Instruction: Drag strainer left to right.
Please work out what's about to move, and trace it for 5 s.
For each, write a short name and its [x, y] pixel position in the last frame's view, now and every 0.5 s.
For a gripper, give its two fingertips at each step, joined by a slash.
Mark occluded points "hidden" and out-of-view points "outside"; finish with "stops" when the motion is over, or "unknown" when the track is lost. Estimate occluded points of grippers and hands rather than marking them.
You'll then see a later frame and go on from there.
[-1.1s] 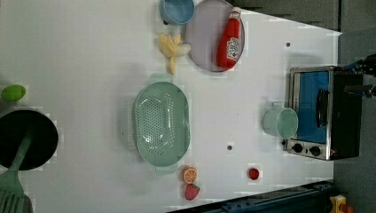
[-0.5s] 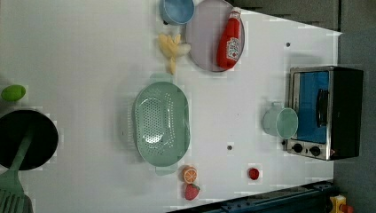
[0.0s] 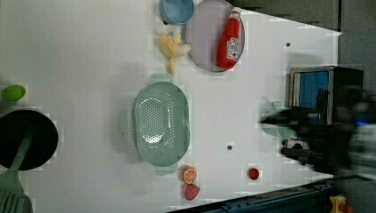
green oval strainer: [162, 124] [162, 124] [162, 124] [162, 124] [162, 124] [164, 125] [177, 123] [196, 119] [212, 119] [226, 118] [239, 118]
black robot gripper: [260, 122]/[281, 151] [226, 117]/[241, 146] [193, 112]/[202, 140] [159, 107]/[163, 135] [160, 106]/[163, 134] [165, 105]/[169, 133] [184, 106]/[188, 133] [205, 104]/[207, 129] [217, 103]/[220, 128] [230, 102]/[233, 127] [243, 103]/[245, 127]

